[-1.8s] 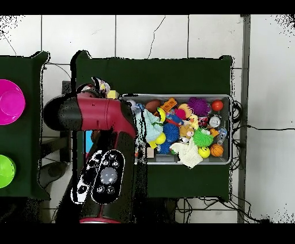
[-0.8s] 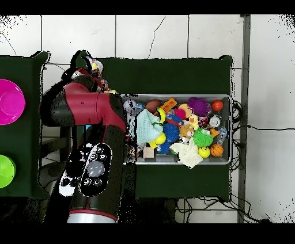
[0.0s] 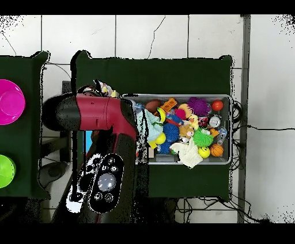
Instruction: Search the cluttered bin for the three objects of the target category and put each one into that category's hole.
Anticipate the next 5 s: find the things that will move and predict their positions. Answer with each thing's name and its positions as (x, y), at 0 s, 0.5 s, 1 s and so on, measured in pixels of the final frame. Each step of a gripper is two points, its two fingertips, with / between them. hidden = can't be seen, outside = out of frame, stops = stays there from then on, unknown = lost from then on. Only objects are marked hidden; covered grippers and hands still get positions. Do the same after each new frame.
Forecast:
colourful crumpled wrapper: (105, 95) (101, 94) (97, 94) (97, 94) (99, 94) (104, 98) (105, 100) (105, 101) (103, 102) (101, 105) (102, 106)
gripper: (106, 96)/(106, 96) (101, 94)/(101, 94) (96, 95)/(96, 95) (97, 94)/(97, 94) (98, 94)/(98, 94) (104, 97)/(104, 97) (107, 101)/(107, 101) (106, 101)/(106, 101) (105, 102)/(105, 102) (101, 110)/(101, 110) (101, 106)/(101, 106)

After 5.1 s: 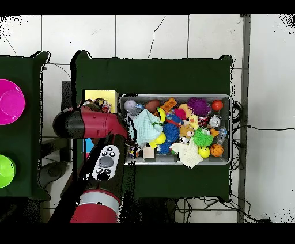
gripper: (102, 106)/(102, 106) (102, 103)/(102, 103) (102, 105)/(104, 107) (100, 105)/(106, 109) (100, 105)/(105, 110) (101, 107)/(105, 110) (112, 127)/(112, 127) (118, 141)/(118, 141) (114, 144)/(114, 144) (123, 149)/(123, 149) (147, 149)/(154, 155)

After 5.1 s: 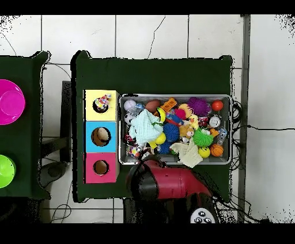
gripper: (154, 151)/(161, 156) (161, 158)/(168, 163) (157, 162)/(165, 166) (154, 160)/(162, 163) (145, 149)/(154, 150) (159, 134)/(168, 136) (176, 121)/(184, 124) (169, 120)/(177, 124) (161, 121)/(169, 126) (150, 120)/(157, 126) (143, 126)/(149, 131)

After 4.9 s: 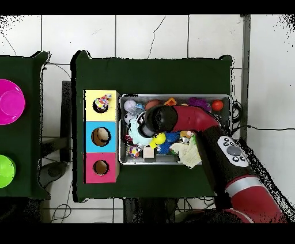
light blue cloth: (142, 128) (141, 130) (142, 129) (152, 127) (169, 125) (175, 126) (176, 127) (160, 127) (146, 130) (139, 133) (135, 135)
yellow ball: (159, 139) (159, 139) (160, 139) (165, 143) (170, 149) (172, 155) stops
gripper: (143, 125)/(150, 130) (139, 132)/(146, 137) (145, 134)/(145, 134) (162, 130)/(162, 130) (189, 124)/(189, 124) (197, 125)/(197, 125) (190, 129)/(191, 129) (162, 133)/(162, 133) (143, 136)/(143, 137) (134, 135)/(141, 140) (143, 136)/(150, 140)

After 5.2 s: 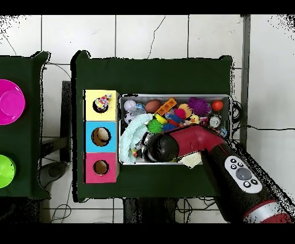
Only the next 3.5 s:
gripper: (149, 138)/(157, 142) (171, 151)/(180, 154) (177, 176)/(185, 178) (183, 186)/(192, 184) (194, 177)/(201, 173) (191, 174)/(199, 173) (191, 174)/(199, 172) (181, 176)/(189, 176)

